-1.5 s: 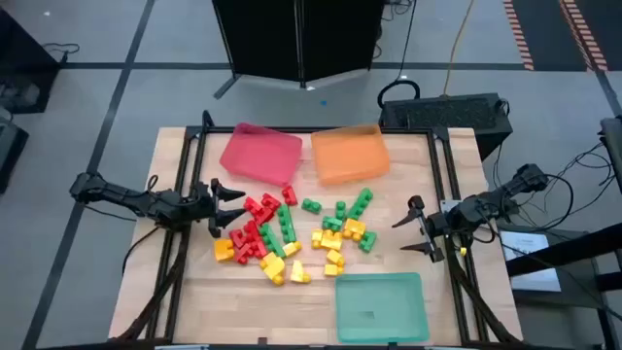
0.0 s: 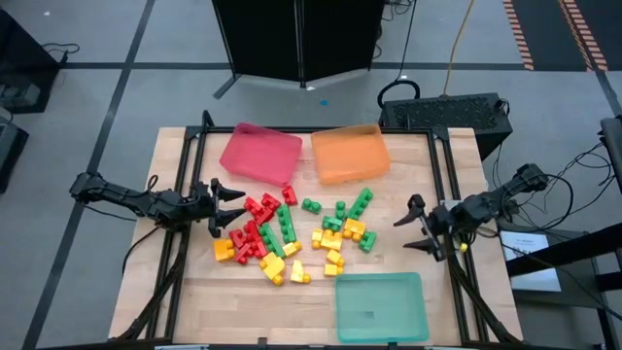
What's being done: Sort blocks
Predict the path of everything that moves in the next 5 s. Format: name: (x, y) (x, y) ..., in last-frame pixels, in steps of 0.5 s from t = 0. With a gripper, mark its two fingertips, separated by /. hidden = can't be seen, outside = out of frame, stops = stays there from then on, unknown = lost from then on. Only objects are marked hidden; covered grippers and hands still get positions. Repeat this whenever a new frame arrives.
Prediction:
robot's right gripper: (403, 243)/(394, 224) (440, 185)/(424, 175) (387, 190)/(396, 169) (368, 220)/(361, 203) (357, 204)/(349, 190) (369, 214)/(360, 201) (362, 204)/(354, 191) (364, 206)/(354, 195) (363, 207)/(354, 197) (358, 200)/(356, 193) (340, 205)/(340, 195)

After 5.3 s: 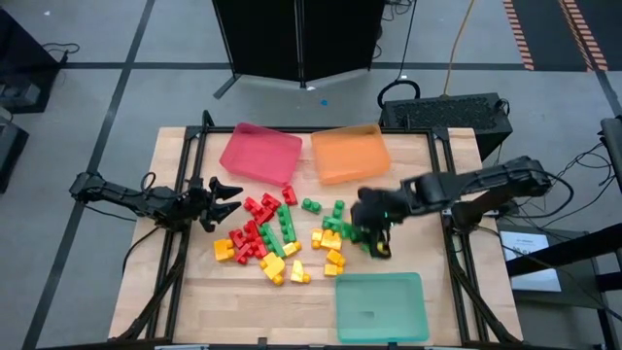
long green block: (358, 237) (366, 282) (370, 292) (371, 297) stops
robot's right gripper: (352, 243)/(350, 233) (362, 292)/(361, 282) (366, 310)/(366, 300) (361, 313)/(363, 290) (375, 246)/(375, 225) (369, 248)/(371, 229) (366, 245)/(367, 226) (371, 250)/(367, 230) (373, 251)/(364, 233) (371, 252)/(362, 235) (370, 248)/(368, 239)

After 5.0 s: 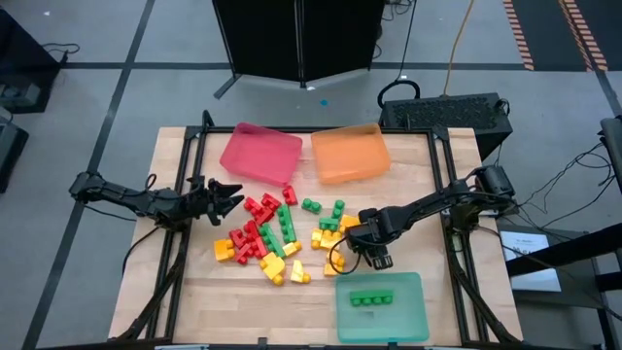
small green block: hidden (354, 245) (367, 297) hidden hidden hidden (364, 325) stops
large yellow block: (350, 226) (350, 226) (350, 226) (350, 226) (350, 226) (350, 226) (349, 225) (348, 224) (339, 186) (346, 151) hidden
robot's right gripper: (370, 248)/(368, 239) (347, 254)/(347, 243) (362, 303)/(361, 292) (365, 314)/(365, 293) (346, 262)/(347, 239) (347, 237)/(350, 217) (345, 231)/(350, 213) (348, 227)/(351, 221) (329, 180)/(331, 173) (337, 143)/(345, 136) (324, 169)/(334, 158)

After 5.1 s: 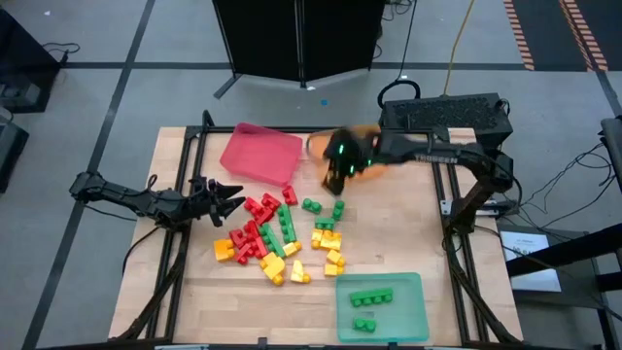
large yellow block: (331, 240) (331, 240) (331, 240) (330, 237) (329, 234) (330, 231) (337, 183) hidden hidden hidden hidden
small yellow block: (335, 258) (335, 258) (335, 258) (345, 259) (354, 259) (354, 259) (354, 259) (354, 259) (354, 259) (354, 259) hidden
robot's right gripper: (321, 189)/(328, 176) (321, 245)/(323, 227) (328, 254)/(333, 232) (326, 242)/(335, 221) (327, 243)/(334, 224) (332, 239)/(338, 226) (328, 185)/(336, 172) (339, 156)/(350, 147) (338, 157)/(355, 145) (339, 208)/(354, 192) (344, 236)/(366, 230)

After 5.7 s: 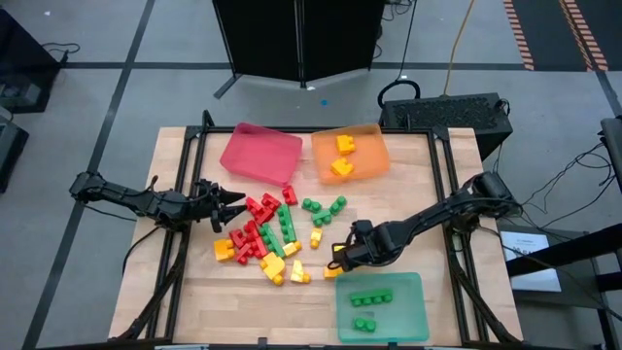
small yellow block: hidden (354, 258) (353, 256) (351, 253) hidden hidden (358, 157) stops
robot's right gripper: (342, 254)/(363, 253) (341, 265)/(359, 261) (347, 258)/(353, 256) (343, 235)/(349, 232) (336, 158)/(342, 155) (337, 147)/(351, 142) (323, 204)/(330, 190) (326, 263)/(326, 242) (323, 273)/(325, 251) (322, 277)/(325, 255) (323, 279)/(326, 257)

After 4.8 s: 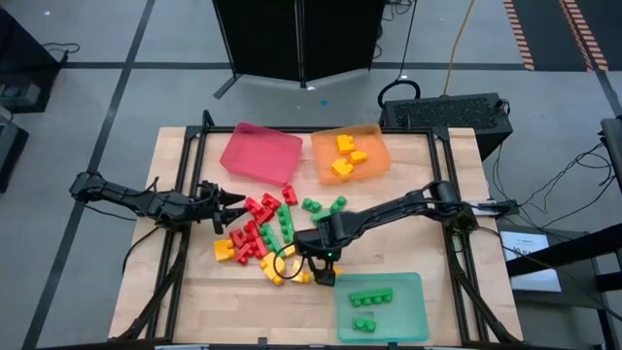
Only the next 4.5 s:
small yellow block: (332, 271) (332, 271) (332, 271) (333, 270) (336, 267) (335, 248) (335, 202) (337, 153) (331, 154) (324, 153)
robot's right gripper: (322, 278)/(325, 256) (323, 279)/(326, 257) (323, 278)/(327, 257) (328, 280)/(332, 260) (329, 270)/(331, 259) (330, 253)/(332, 247) (323, 197)/(325, 191) (331, 148)/(335, 143) (314, 163)/(328, 153) (310, 237)/(313, 219)

